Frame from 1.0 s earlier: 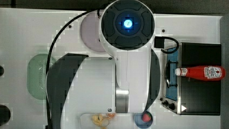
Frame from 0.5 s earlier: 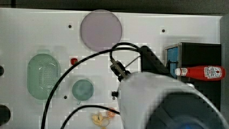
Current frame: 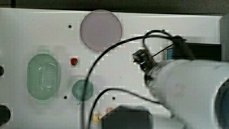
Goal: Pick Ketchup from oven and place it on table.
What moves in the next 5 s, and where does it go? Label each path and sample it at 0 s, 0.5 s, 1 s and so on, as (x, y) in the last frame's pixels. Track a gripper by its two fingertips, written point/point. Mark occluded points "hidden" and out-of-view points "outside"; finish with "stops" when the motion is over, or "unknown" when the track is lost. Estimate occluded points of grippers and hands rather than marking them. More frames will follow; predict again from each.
red ketchup bottle: hidden (201, 73) (201, 73) (201, 73) (201, 73) (200, 73) (199, 73) (182, 55) (130, 48) hidden hidden
gripper: (156, 85)/(142, 61) (191, 83)/(185, 61) (217, 83)/(216, 62) (208, 82)/(208, 63) (211, 86)/(212, 68) (211, 85)/(212, 71) (207, 81)/(207, 68) (195, 63)/(192, 47) (151, 48)/(143, 32) (125, 59)/(116, 47) (116, 66)/(108, 56)

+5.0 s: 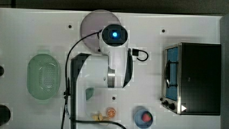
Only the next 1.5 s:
gripper: (116, 67)/(108, 58) (123, 74)/(116, 65) (127, 82)/(118, 70) (124, 74)/(113, 61)

